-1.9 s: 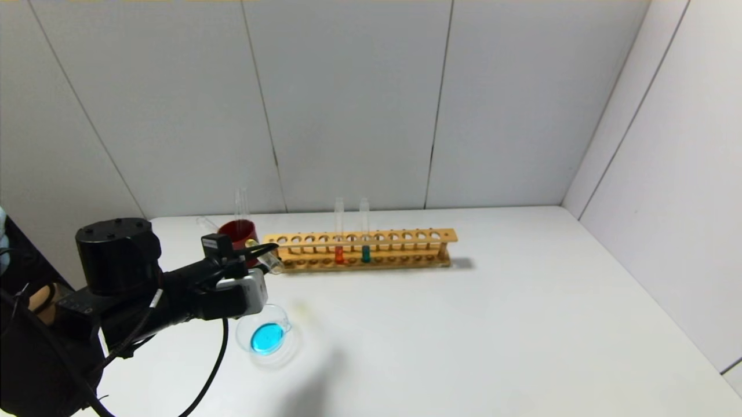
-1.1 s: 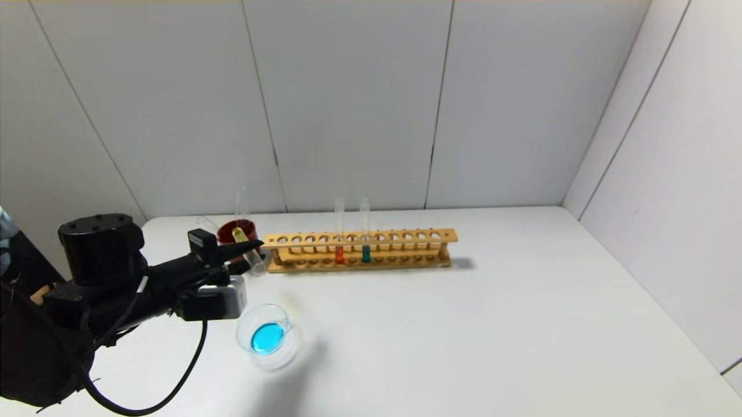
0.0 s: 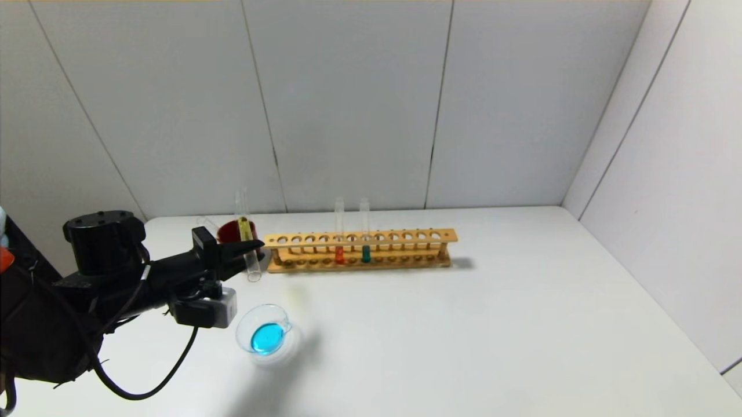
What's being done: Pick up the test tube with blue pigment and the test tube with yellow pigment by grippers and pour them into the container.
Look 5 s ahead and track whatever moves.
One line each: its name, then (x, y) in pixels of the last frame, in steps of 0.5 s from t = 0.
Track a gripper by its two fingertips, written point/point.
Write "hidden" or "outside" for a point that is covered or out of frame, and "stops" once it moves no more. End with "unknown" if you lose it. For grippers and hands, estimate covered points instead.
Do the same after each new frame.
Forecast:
test tube with yellow pigment: (249, 249) (248, 248) (261, 242) (259, 242) (256, 241) (254, 241) (254, 235) (253, 225) (251, 217) (248, 209) (246, 204)
robot's left gripper: (260, 244)/(260, 252) (258, 244)/(258, 252) (271, 239)/(271, 246) (272, 239)/(272, 245) (265, 239)/(265, 245) (265, 239)/(265, 245) (265, 232)/(265, 238) (265, 224)/(265, 230) (260, 217)/(260, 222) (257, 206)/(258, 210) (253, 196)/(254, 201)

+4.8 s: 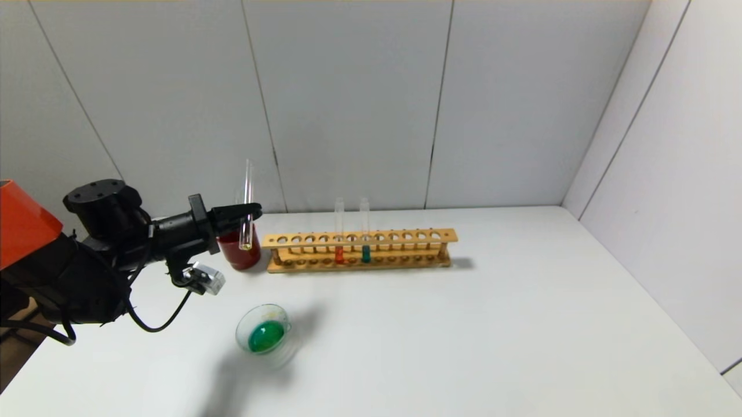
test tube with yellow pigment: (247, 205) (244, 203) (236, 205) (222, 210) (211, 205) (199, 191) (192, 186) (184, 181) (183, 181) (195, 193) (205, 203)
robot's left gripper: (257, 205)/(258, 210) (252, 196)/(252, 200) (248, 207)/(248, 212) (229, 197)/(231, 204) (210, 178)/(217, 185) (198, 151)/(209, 153) (183, 154)/(192, 152) (160, 144)/(168, 141) (166, 156)/(173, 152) (178, 163)/(185, 160) (188, 176)/(195, 173)

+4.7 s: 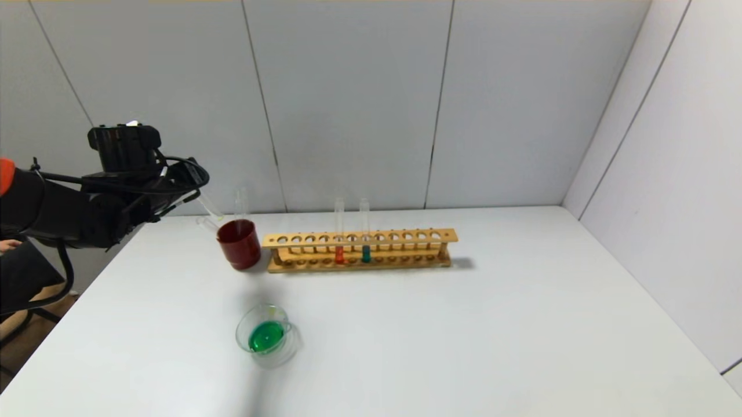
test tube with yellow pigment: (202, 200) (209, 206) (216, 211) (221, 216) (224, 220) stops
robot's left gripper: (183, 171)/(190, 168) (195, 180)/(202, 177) (203, 188)/(209, 185) (203, 187)/(209, 185) (206, 193)/(213, 190) (209, 194)/(216, 191) (198, 194)/(226, 184) (174, 169)/(222, 156) (66, 140)/(144, 125) outside outside

